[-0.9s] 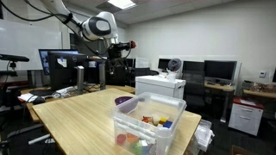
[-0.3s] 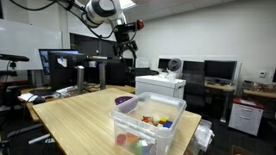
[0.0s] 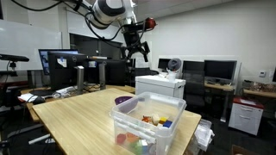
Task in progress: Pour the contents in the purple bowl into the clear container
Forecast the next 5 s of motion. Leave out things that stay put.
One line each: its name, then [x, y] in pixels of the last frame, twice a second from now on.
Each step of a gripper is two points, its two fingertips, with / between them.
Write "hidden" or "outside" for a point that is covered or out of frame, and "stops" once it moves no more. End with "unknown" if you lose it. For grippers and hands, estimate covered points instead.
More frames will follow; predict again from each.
gripper: [147, 62]/[133, 67] [158, 71]/[140, 76] [157, 71]/[140, 76] [158, 85]/[139, 88] [157, 98]/[139, 99] [159, 98]/[141, 98] [156, 108]/[141, 104] [154, 119]/[140, 112] [156, 124]/[143, 116] [160, 117]/[146, 111] [158, 90]/[143, 88]

